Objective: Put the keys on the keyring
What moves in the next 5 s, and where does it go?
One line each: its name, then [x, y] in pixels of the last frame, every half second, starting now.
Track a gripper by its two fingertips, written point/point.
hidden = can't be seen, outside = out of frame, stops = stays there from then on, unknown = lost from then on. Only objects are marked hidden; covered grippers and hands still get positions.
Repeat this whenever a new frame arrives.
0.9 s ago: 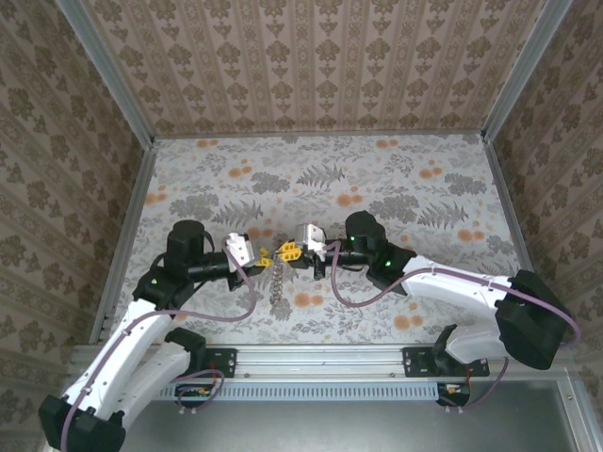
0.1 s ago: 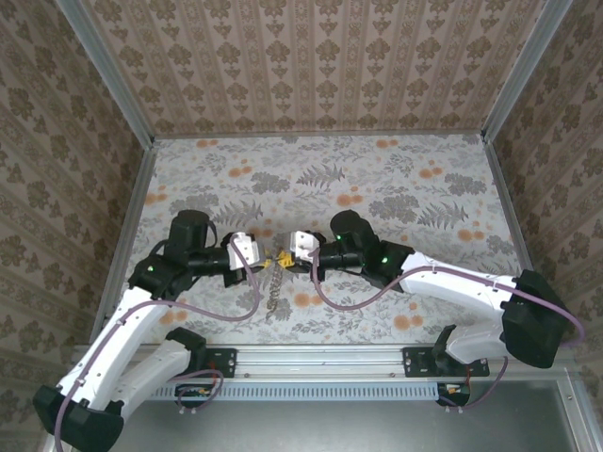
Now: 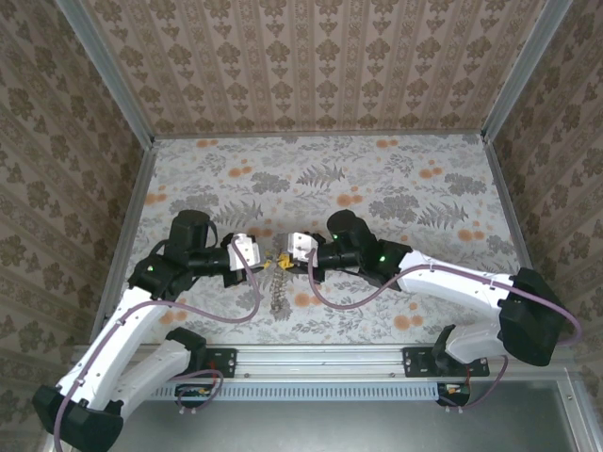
metal keyring disc with tagged keys: [279, 273] [266, 280] [278, 241] [311, 236] [344, 232] [377, 227] [336, 232] stops
robot's left gripper: [269, 259]/[269, 259] [262, 252]/[262, 252] [270, 223]/[270, 223] [301, 205]/[301, 205] [378, 205]/[377, 206] [363, 208]/[363, 208] [308, 222]/[308, 222] [273, 223]/[274, 230] [215, 185]/[243, 209] [198, 216]/[231, 227] [187, 216]/[219, 219]
robot's right gripper: [279, 263]/[280, 262] [295, 263]/[297, 248] [333, 246]/[353, 213] [370, 228]/[403, 205] [408, 206]/[451, 195] [415, 205]/[459, 195] [396, 214]/[435, 198] [390, 224]/[426, 209] [403, 203]/[444, 191] [396, 222]/[431, 213] [399, 215]/[431, 213]

